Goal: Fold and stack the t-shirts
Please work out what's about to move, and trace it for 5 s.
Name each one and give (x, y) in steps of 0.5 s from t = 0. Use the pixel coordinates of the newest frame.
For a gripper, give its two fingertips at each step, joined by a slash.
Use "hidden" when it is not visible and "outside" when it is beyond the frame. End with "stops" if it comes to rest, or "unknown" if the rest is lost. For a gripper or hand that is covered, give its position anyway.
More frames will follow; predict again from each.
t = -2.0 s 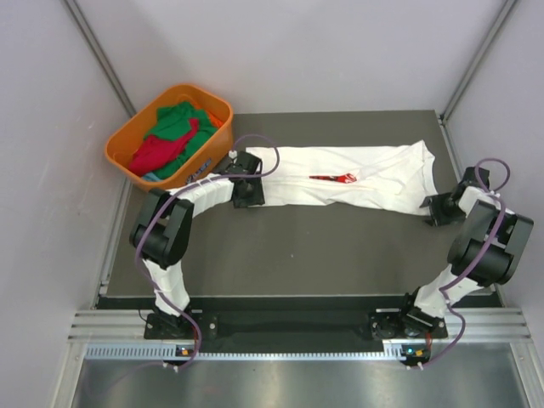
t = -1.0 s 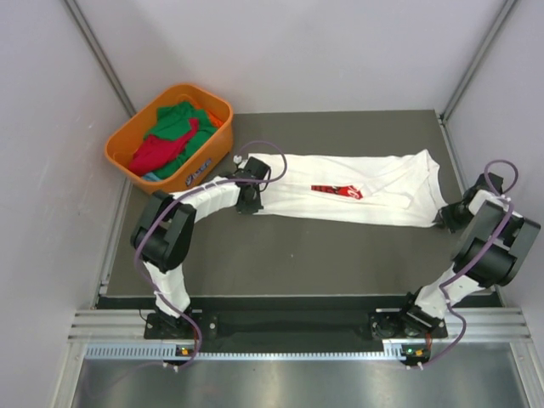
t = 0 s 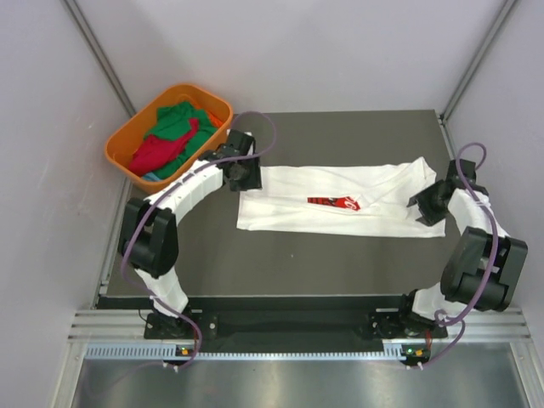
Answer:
robot's left gripper: (248, 190)/(261, 188) (247, 196)/(260, 195) (248, 197)/(260, 196) (246, 196)/(257, 195) (238, 194)/(250, 193) (237, 192)/(248, 192) (233, 205)/(244, 204) (236, 217)/(246, 216) (243, 198)/(252, 198) (245, 188)/(255, 193) (245, 190)/(253, 196)
robot's right gripper: (411, 208)/(419, 219) (405, 210)/(408, 218) (401, 214)/(404, 221) (403, 218)/(403, 218) (386, 179)/(386, 179) (371, 166)/(371, 166) (374, 163)/(374, 163) (377, 165)/(377, 165) stops

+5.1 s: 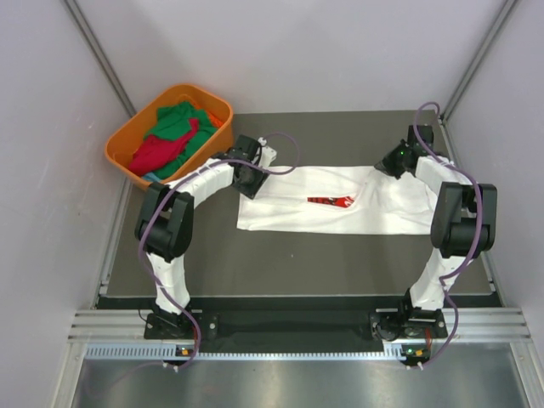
robot's left gripper: (245, 191)/(254, 197) (246, 190)/(254, 195) (247, 195)/(249, 198) (243, 195)/(243, 195) (239, 197)/(239, 197) (240, 187)/(252, 193) (239, 211)/(254, 213) (239, 223)/(254, 220) (239, 225)/(247, 223) (241, 223)/(241, 223) (228, 226)/(241, 223)
robot's right gripper: (377, 167)/(377, 167) (377, 167)/(377, 167) (377, 166)/(377, 166) (378, 170)/(378, 170) (382, 166)/(382, 166) (385, 157)/(395, 168) (439, 209)/(447, 226) (434, 221)/(439, 234) (435, 226)/(438, 234) (441, 233)/(441, 233) (446, 218)/(453, 227)

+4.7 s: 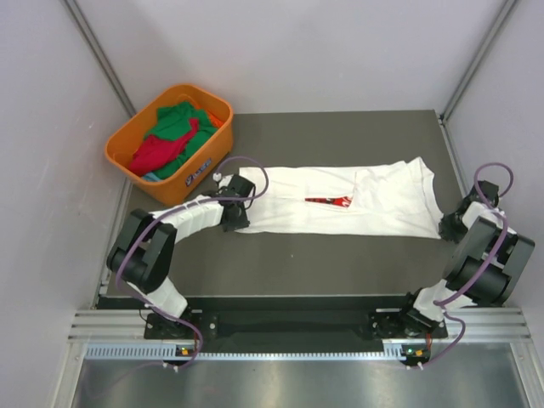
robot's left gripper: (234, 228)/(241, 227) (242, 214)/(255, 211) (243, 220)/(255, 217) (231, 221)/(243, 218) (223, 226)/(235, 224) (245, 227)/(254, 225) (237, 235)/(250, 233) (240, 233)/(240, 233) (244, 250)/(244, 250) (239, 266)/(254, 262) (239, 228)/(254, 225)
robot's right gripper: (443, 235)/(444, 237) (436, 191)/(446, 201) (415, 171)/(422, 177) (415, 165)/(420, 169) (413, 160)/(420, 165) (429, 157)/(439, 168) (425, 211)/(432, 224) (432, 225)/(437, 235) (445, 227)/(445, 227) (447, 214)/(447, 214) (442, 191)/(442, 191)

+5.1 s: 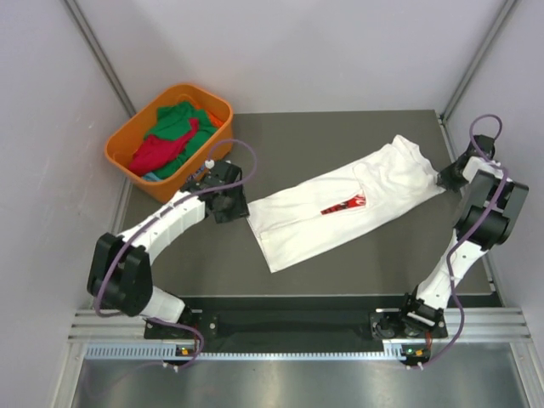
white t-shirt with red print: (347, 204) (345, 199) (341, 196) (331, 195) (320, 198) (320, 198) (320, 199) (320, 200) (320, 200) (323, 203) (326, 206)
robot's left gripper: (234, 220)/(248, 216) (244, 215)/(261, 214) (256, 219)/(257, 219) (250, 239)/(250, 239) (248, 256)/(248, 256) (260, 269)/(264, 267) (251, 254)/(264, 251) (257, 260)/(268, 259) (256, 269)/(265, 268) (267, 274)/(267, 274) (267, 275)/(276, 274)
robot's right gripper: (439, 185)/(439, 185) (424, 159)/(424, 159) (416, 147)/(416, 147) (401, 137)/(401, 137) (372, 129)/(372, 129) (371, 120)/(372, 123) (381, 137)/(387, 144) (352, 242)/(361, 248) (335, 263)/(344, 267) (350, 273)/(350, 273) (366, 276)/(371, 278)

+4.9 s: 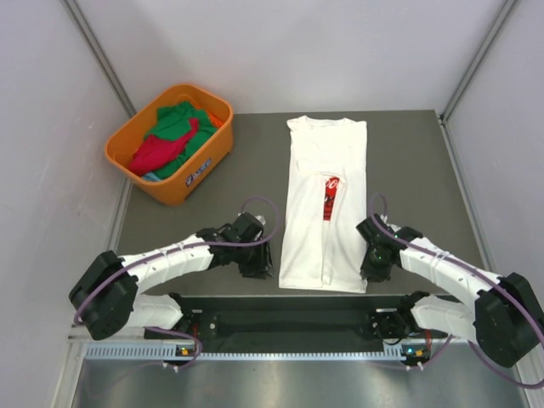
robot's left gripper: (266, 278)/(275, 276) (263, 258)/(272, 256) (248, 246)/(257, 243) (250, 252)/(258, 249) (252, 256)/(259, 253) (251, 255)/(259, 253) (258, 262)/(269, 260) (265, 282)/(278, 281) (275, 280)/(285, 279) (273, 281)/(275, 281) (269, 282)/(278, 281)
robot's right gripper: (365, 277)/(368, 278) (349, 258)/(354, 259) (323, 274)/(328, 274) (321, 269)/(325, 269) (322, 278)/(324, 278) (324, 283)/(324, 283) (317, 280)/(326, 278) (360, 275)/(369, 278) (360, 280)/(369, 284) (365, 284)/(365, 284) (364, 284)/(369, 287)

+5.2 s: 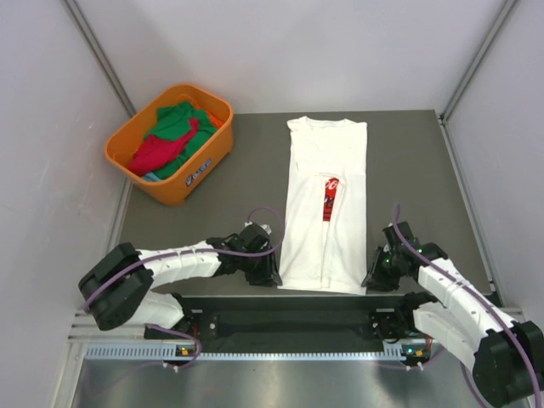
white t-shirt with red print: (326, 207) (326, 207) (326, 207) (327, 206) (327, 196) (327, 183) (327, 173) (327, 170) stops
robot's left gripper: (273, 285)/(281, 284) (280, 286)/(280, 286) (282, 287)/(282, 287) (288, 285)/(288, 285) (292, 259)/(292, 259) (289, 207)/(289, 207) (291, 176)/(291, 176) (293, 169)/(293, 169) (295, 162)/(295, 162) (288, 161)/(294, 157) (282, 174)/(293, 169)
robot's right gripper: (364, 284)/(369, 287) (363, 287)/(367, 289) (368, 284)/(368, 284) (370, 283)/(370, 283) (364, 257)/(364, 257) (360, 205)/(360, 205) (362, 173)/(362, 173) (364, 166)/(364, 166) (368, 164)/(368, 164) (363, 158)/(365, 159) (366, 166)/(377, 171)

